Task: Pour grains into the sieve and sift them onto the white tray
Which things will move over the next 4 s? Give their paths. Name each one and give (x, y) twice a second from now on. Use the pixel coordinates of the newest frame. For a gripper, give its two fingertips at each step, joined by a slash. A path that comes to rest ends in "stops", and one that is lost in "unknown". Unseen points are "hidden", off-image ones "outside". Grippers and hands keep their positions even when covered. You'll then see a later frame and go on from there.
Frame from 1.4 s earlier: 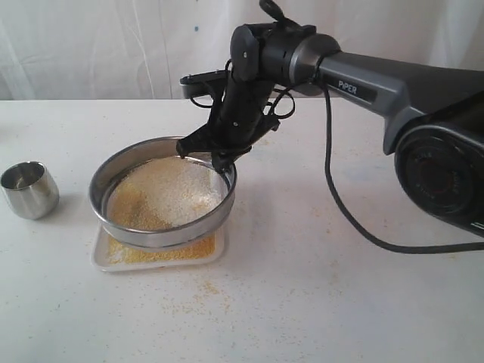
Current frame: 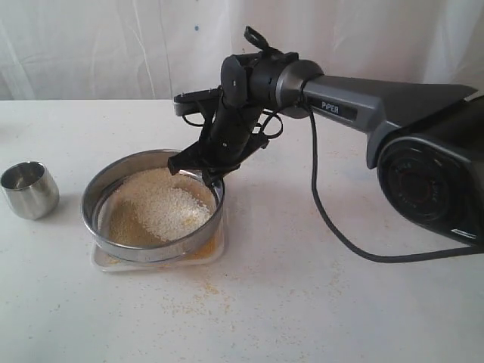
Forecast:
robot's right gripper: (205, 179)/(208, 179) (197, 187)/(217, 181) (184, 123)/(215, 115) (218, 95)/(259, 85) (388, 180)/(388, 180) (435, 221)/(435, 221) outside outside outside

